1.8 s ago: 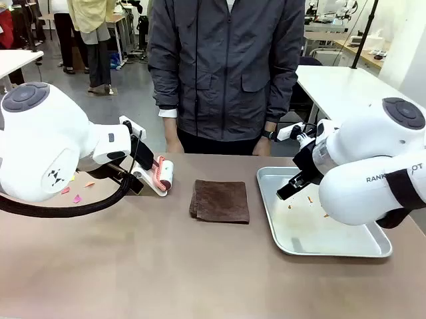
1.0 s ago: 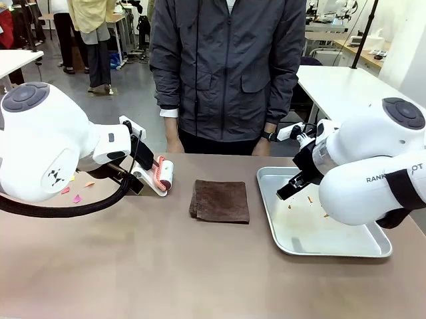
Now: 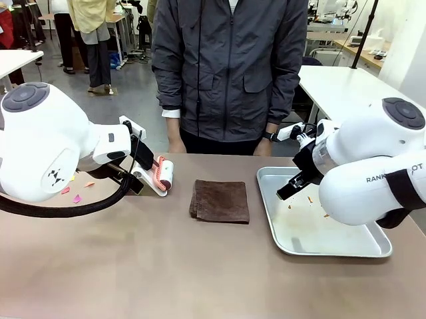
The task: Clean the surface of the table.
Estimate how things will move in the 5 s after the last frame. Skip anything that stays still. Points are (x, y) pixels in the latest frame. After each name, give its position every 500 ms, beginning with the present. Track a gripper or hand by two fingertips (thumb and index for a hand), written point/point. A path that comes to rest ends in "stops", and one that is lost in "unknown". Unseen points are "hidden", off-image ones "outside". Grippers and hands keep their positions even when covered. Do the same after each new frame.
robot's left gripper: (138, 191)/(115, 176) (142, 192)/(117, 182) (99, 164)/(92, 177) (18, 147)/(27, 176) (15, 134)/(28, 166) (16, 133)/(29, 165) (57, 113)/(57, 143) (114, 117)/(96, 140) (132, 130)/(110, 149) (134, 131)/(112, 150) (137, 127)/(114, 146)
robot's right gripper: (301, 180)/(279, 195) (299, 194)/(276, 200) (337, 200)/(323, 180) (395, 190)/(400, 157) (423, 201)/outside (423, 200)/outside (397, 179)/(396, 149) (306, 170)/(289, 144) (262, 203)/(236, 184) (262, 208)/(236, 190) (256, 197)/(229, 185)

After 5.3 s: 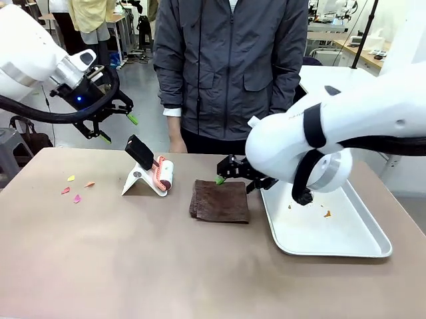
lint roller with black handle: (152, 165) (152, 165) (152, 165) (152, 165) (152, 165) (152, 165) (152, 165) (152, 165) (156, 161) (140, 160) (112, 162)
brown cloth: (220, 201) (220, 201) (220, 201) (220, 201) (220, 201) (220, 201) (219, 201) (218, 201) (218, 201) (233, 201) (258, 201)
robot's left gripper: (137, 124)/(113, 141) (145, 128)/(121, 143) (147, 139)/(123, 151) (149, 141)/(125, 152) (149, 142)/(125, 153) (145, 150)/(136, 154) (141, 155)/(141, 155) (145, 152)/(139, 155) (147, 150)/(141, 153) (152, 142)/(147, 146) (122, 130)/(120, 136)
robot's right gripper: (247, 192)/(220, 182) (249, 195)/(222, 184) (245, 191)/(218, 182) (254, 194)/(226, 189) (252, 200)/(224, 196) (244, 201)/(226, 199) (240, 201)/(230, 199) (234, 200)/(232, 200) (234, 200)/(232, 200) (231, 196)/(230, 196) (219, 167)/(218, 166)

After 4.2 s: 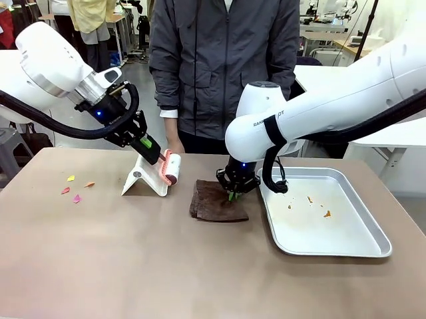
lint roller with black handle: (157, 159) (129, 161) (100, 163) (72, 165) (48, 168) (23, 172) (4, 175) stops
brown cloth: (218, 201) (243, 201) (268, 200) (292, 200) (322, 196) (351, 193) (375, 190) stops
hand on the left: (184, 156)/(178, 163) (182, 156)/(177, 163) (181, 155)/(176, 162) (180, 154)/(174, 161) (178, 153)/(173, 160) (177, 151)/(171, 159) (176, 150)/(170, 158) (176, 151)/(171, 159) (178, 153)/(173, 160) stops
hand on the right: outside outside outside (253, 156)/(258, 161) (252, 155)/(258, 161) (252, 155)/(257, 160) (251, 154)/(255, 159) (246, 150)/(247, 156) (260, 142)/(271, 153) (275, 136)/(296, 152) (271, 137)/(292, 154)
robot's left gripper: (150, 147)/(144, 150) (146, 135)/(142, 140) (101, 137)/(100, 143) (55, 156)/(57, 163) outside outside stops
robot's right gripper: (234, 200)/(232, 199) (225, 184)/(223, 183) (233, 169)/(232, 167) (294, 186)/(294, 184) (362, 166)/(363, 164) (388, 173)/(389, 171) stops

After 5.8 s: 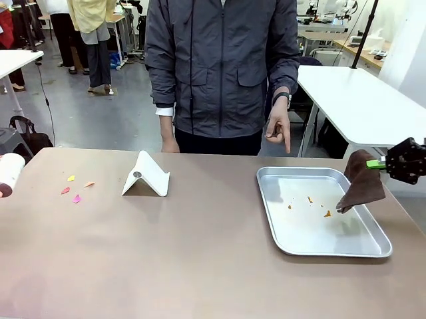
brown cloth: (362, 181) (341, 194) (323, 204) (317, 204) (308, 206) (302, 207) (297, 208) (305, 204) (311, 201) (314, 191) (337, 177)
hand on the left: (178, 155)/(173, 162) (176, 156)/(170, 163) (172, 157)/(167, 164) (164, 161)/(159, 169) (160, 164)/(156, 172) (160, 162)/(155, 170) (162, 160)/(157, 168) (177, 159)/(172, 167) (186, 158)/(181, 166) stops
hand on the right: (268, 136)/(288, 153) (261, 137)/(278, 153) (256, 141)/(268, 154) (253, 154)/(259, 158) (250, 154)/(255, 159) (249, 155)/(254, 161) (248, 157)/(253, 163) (256, 158)/(262, 164) (264, 158)/(269, 165) stops
robot's right gripper: (367, 168)/(366, 167) (343, 186)/(342, 185) (320, 199)/(319, 198) (312, 200)/(311, 199) (295, 202)/(294, 201) (282, 206)/(281, 205) (283, 205)/(282, 205) (297, 201)/(296, 200) (305, 194)/(304, 193) (304, 176)/(304, 175) (342, 158)/(342, 156)

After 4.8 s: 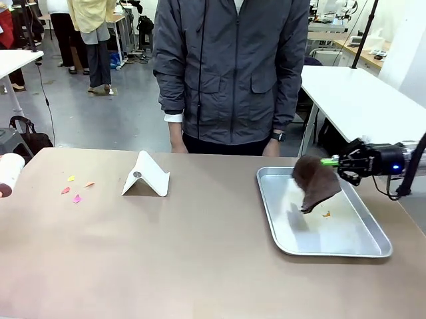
brown cloth: (315, 181) (370, 171) (403, 173) (413, 175) (409, 177) (365, 177) (352, 187) (339, 196) (328, 204) (327, 213) (326, 220)
robot's right gripper: (321, 166)/(322, 164) (378, 154)/(379, 152) outside outside (423, 163)/(424, 161) (373, 164)/(373, 162) (351, 175)/(351, 173) (331, 196)/(330, 195) (324, 206)/(323, 206) (323, 210)/(322, 209) (322, 222)/(320, 222)

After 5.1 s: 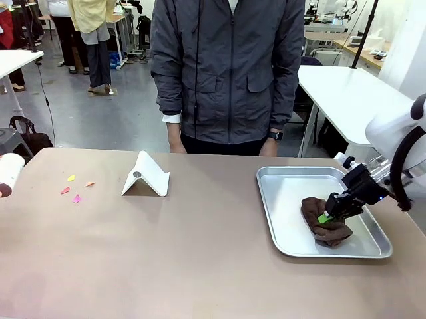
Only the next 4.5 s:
lint roller with black handle: (4, 175) (4, 175) (4, 175) (4, 175) (4, 175) (4, 175) (4, 175) (7, 169) (9, 164) (11, 161)
brown cloth: (326, 221) (320, 209) (319, 193) (336, 177) (380, 184) (393, 184) (389, 184) stops
hand on the left: (186, 159)/(181, 167) (186, 158)/(180, 166) (185, 158)/(179, 166) (184, 158)/(178, 165) (184, 156)/(178, 164) (184, 156)/(179, 163) (185, 155)/(180, 162) (185, 154)/(180, 161) stops
robot's right gripper: (321, 223)/(320, 222) (315, 199)/(314, 198) (321, 181)/(320, 180) (341, 162)/(341, 161) (387, 168)/(388, 166) (405, 169)/(407, 167) (400, 169)/(401, 167) stops

